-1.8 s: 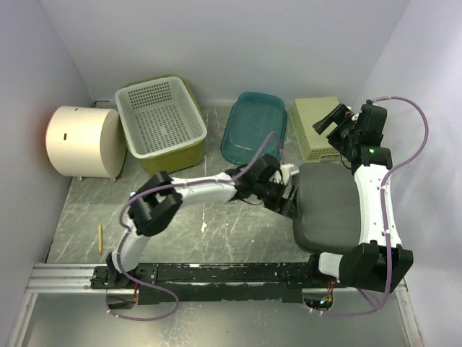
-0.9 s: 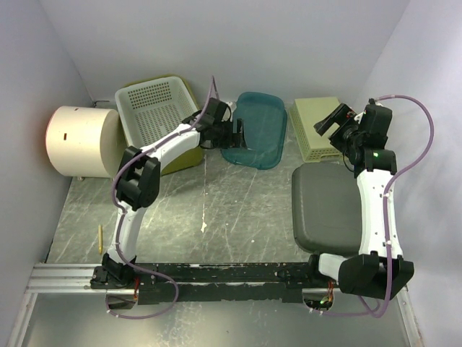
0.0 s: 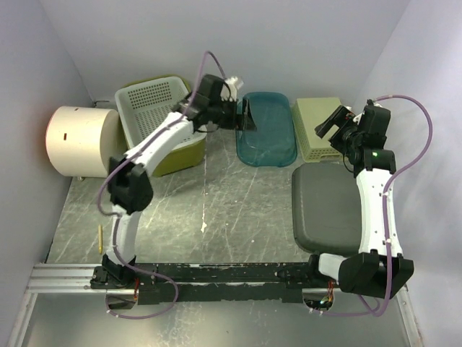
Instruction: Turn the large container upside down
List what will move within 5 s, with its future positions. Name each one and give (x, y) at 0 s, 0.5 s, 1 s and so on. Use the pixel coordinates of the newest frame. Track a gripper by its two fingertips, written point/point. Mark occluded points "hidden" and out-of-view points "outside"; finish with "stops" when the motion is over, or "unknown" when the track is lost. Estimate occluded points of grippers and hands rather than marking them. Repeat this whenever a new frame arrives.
large olive-green tub: (163, 128) (163, 128) (163, 128) (162, 121) (169, 120) stops
white perforated basket: (160, 117) (160, 117) (160, 117) (160, 106) (173, 99) (188, 101) (209, 129) (228, 183) (231, 206) (237, 205) (244, 211)
robot's left gripper: (240, 127)/(257, 129) (195, 112)/(215, 112) (197, 130)/(212, 129) (196, 123)/(197, 124) (188, 106)/(191, 107) (173, 76)/(175, 76) (189, 88)/(191, 89) (198, 148)/(199, 148) (181, 181)/(181, 181) (184, 196)/(184, 195) (176, 197)/(195, 194)
robot's right gripper: (317, 128)/(337, 143) (316, 127)/(336, 141) (316, 128)/(336, 142) (317, 127)/(336, 141) (316, 127)/(335, 141) (316, 125)/(334, 140) (318, 123)/(336, 138) (321, 123)/(339, 138) (316, 131)/(335, 146) (285, 191)/(303, 203) (276, 199)/(291, 212)

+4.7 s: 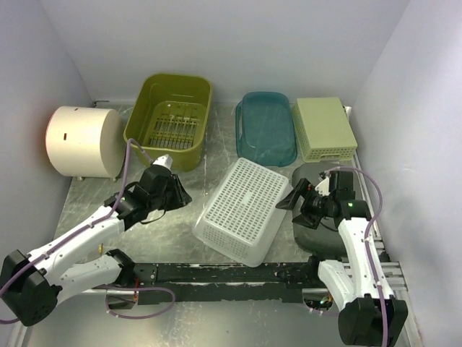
large olive-green tub: (168, 123) (168, 123) (168, 123) (168, 123) (169, 123) (178, 128) (199, 140) (193, 159) (186, 165) (184, 165) (176, 153)
white perforated basket: (243, 211) (245, 211) (252, 210) (254, 211) (254, 212) stops
robot's left gripper: (184, 199)/(191, 198) (191, 199)/(207, 197) (221, 217)/(235, 218) (210, 134)/(233, 136) (202, 126)/(221, 131) (210, 130)/(210, 130) (212, 101)/(212, 101) (183, 104)/(183, 104) (163, 97)/(176, 94) (161, 133)/(178, 135) (158, 122)/(158, 122)
robot's right gripper: (277, 205)/(293, 219) (272, 195)/(287, 207) (267, 177)/(283, 189) (299, 152)/(318, 166) (293, 163)/(313, 177) (292, 165)/(311, 178) (291, 166)/(310, 179) (291, 166)/(310, 180) (283, 169)/(302, 182) (279, 169)/(297, 182) (280, 169)/(298, 182)

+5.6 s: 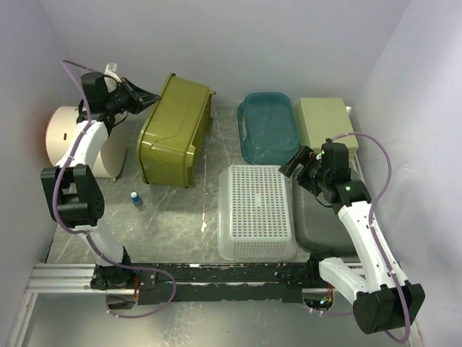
large olive-green tub: (174, 132) (149, 127) (149, 130) (170, 132) (193, 121) (185, 123) (175, 125) (179, 126) (186, 128) (191, 131) (194, 130)
cream cylindrical bin: (86, 142) (86, 142) (86, 142) (86, 142) (86, 142) (86, 142) (76, 142) (81, 144) stops
robot's left gripper: (158, 98)/(158, 98) (123, 96)/(123, 96) (129, 107)/(138, 102) (172, 108)/(172, 107) (186, 98)/(186, 97) (172, 101)/(172, 101) (151, 108)/(151, 101) (153, 108)/(161, 100) (151, 105)/(165, 101) (157, 107)/(173, 106) (177, 112)/(178, 112)
robot's right gripper: (281, 169)/(299, 182) (278, 168)/(296, 181) (276, 167)/(294, 179) (278, 167)/(296, 179) (280, 170)/(298, 182) (280, 171)/(299, 183) (280, 171)/(298, 183) (279, 171)/(297, 183) (278, 171)/(297, 183) (266, 170)/(285, 181) (265, 170)/(283, 181)

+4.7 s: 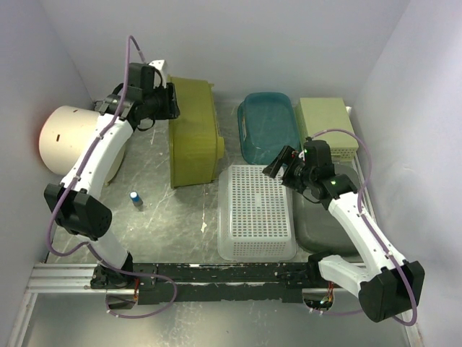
large olive-green tub: (193, 132) (199, 130) (196, 127) (180, 123) (188, 125) (199, 125) (200, 127) (198, 130) (196, 129) (200, 129) (205, 130)
robot's left gripper: (166, 113)/(180, 113) (190, 111)/(190, 111) (176, 105)/(176, 105) (159, 106)/(161, 102) (178, 113)/(179, 112) (187, 114)/(187, 113) (180, 114)/(180, 113) (170, 134)/(165, 125) (157, 124)/(162, 111) (146, 99)/(165, 89) (141, 101)/(165, 94)
robot's right gripper: (264, 171)/(282, 181) (266, 170)/(284, 181) (267, 172)/(286, 183) (267, 172)/(286, 183) (267, 171)/(286, 182) (268, 171)/(287, 181) (269, 172)/(288, 183) (270, 173)/(289, 184) (268, 174)/(287, 185) (268, 174)/(286, 185) (252, 173)/(270, 183)

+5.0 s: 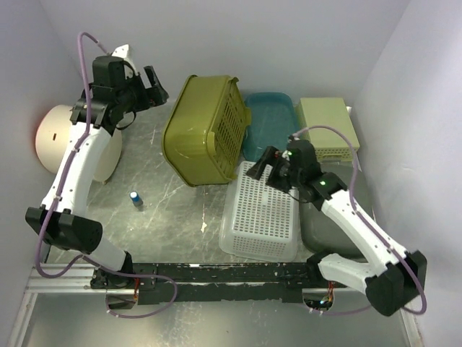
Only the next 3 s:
large olive-green tub: (205, 130) (205, 130) (198, 133) (190, 136) (181, 139) stops
robot's left gripper: (144, 101)/(168, 95) (173, 115)/(194, 112) (177, 116)/(197, 112) (149, 123)/(167, 115) (129, 109)/(151, 101) (122, 125)/(146, 122) unknown
robot's right gripper: (247, 172)/(266, 182) (201, 156)/(219, 160) (205, 155)/(226, 159) (224, 148)/(248, 153) (232, 137)/(260, 144) (276, 129)/(308, 140) unknown

